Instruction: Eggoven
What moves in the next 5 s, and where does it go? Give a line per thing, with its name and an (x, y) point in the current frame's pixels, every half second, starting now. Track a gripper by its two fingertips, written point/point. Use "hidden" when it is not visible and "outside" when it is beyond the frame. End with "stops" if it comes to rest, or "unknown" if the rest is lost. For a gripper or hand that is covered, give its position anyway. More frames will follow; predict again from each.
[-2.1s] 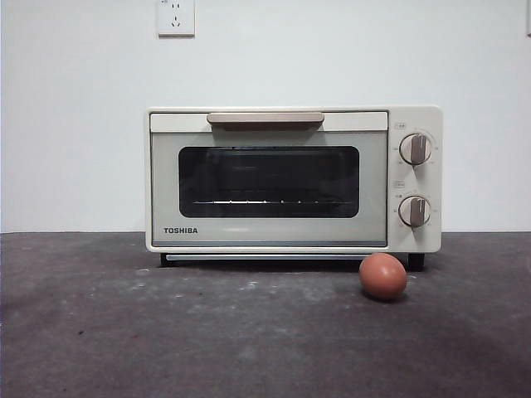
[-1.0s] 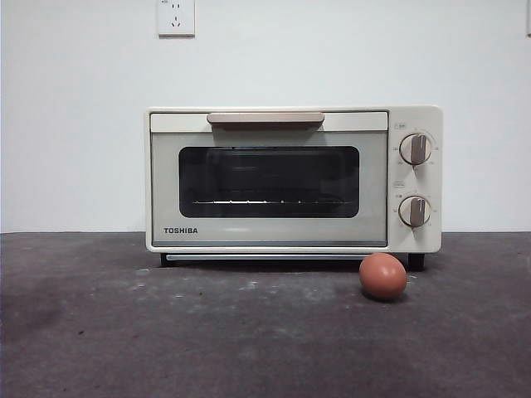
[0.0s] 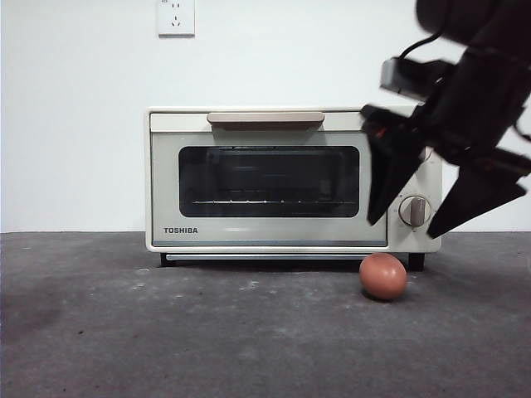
brown egg: (382, 276) (382, 276) (380, 267) (394, 172) (441, 25) hidden hidden hidden hidden (458, 14) (349, 140)
oven door with glass window: (269, 178) (269, 178) (269, 178) (269, 178) (269, 178) (269, 178) (269, 179) (269, 179) (268, 195) (265, 260) (265, 260)
left gripper: outside outside outside outside (179, 50)/(183, 44) (224, 93)/(229, 89) (240, 111)/(244, 107) (250, 114)/(255, 111) (287, 156)/(293, 151) (285, 140)/(292, 135) (105, 17)/(111, 12)
right gripper: (371, 223)/(431, 236) (354, 268)/(413, 277) (353, 280)/(401, 281) (363, 183)/(408, 189) (410, 28)/(450, 43) outside outside outside outside (419, 22)/(462, 47) (322, 146)/(365, 155)

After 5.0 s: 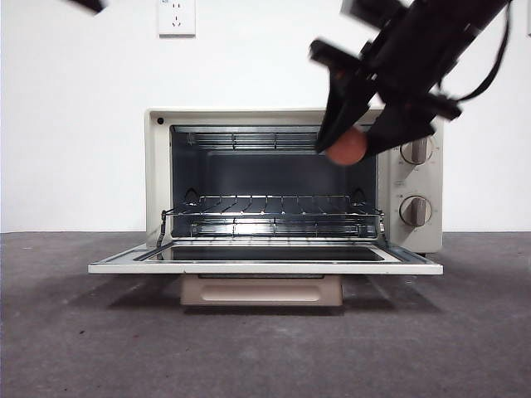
brown egg: (345, 145) (327, 183) (332, 194) (332, 194) (332, 194) (332, 194) (332, 194) (333, 193) (332, 179) (324, 186) (324, 186)
oven door with glass window: (265, 260) (265, 260) (265, 260) (265, 260) (265, 260) (265, 260) (266, 260) (267, 255) (269, 204) (270, 178) (270, 178)
left gripper: (98, 12)/(104, 7) (5, 21)/(11, 16) (2, 14)/(7, 9) (2, 14)/(7, 9) (16, 42)/(21, 36) (68, 159)/(73, 153) (102, 261)/(107, 254) (124, 281)/(129, 275) (142, 231)/(146, 226) (158, 162)/(159, 157) (136, 112)/(139, 106)
right gripper: (318, 151)/(361, 159) (304, 188)/(344, 192) (309, 200)/(349, 202) (307, 198)/(350, 201) (321, 141)/(363, 150) (350, 22)/(397, 42) outside outside outside outside outside

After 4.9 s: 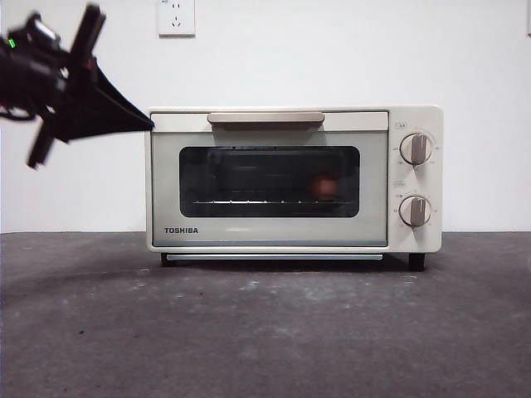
left gripper: (152, 130)/(154, 125) (97, 66)/(102, 59) (51, 26)/(56, 16) (48, 21)/(53, 11) (48, 21)/(53, 11) outside outside outside outside outside outside
right gripper: outside outside (450, 6)/(457, 10) (449, 23)/(456, 30) (450, 11)/(456, 17) (451, 12)/(458, 17) (451, 12)/(458, 17) (451, 12)/(458, 17) (451, 12)/(458, 17) (451, 12)/(458, 17) (475, 6)/(482, 11)

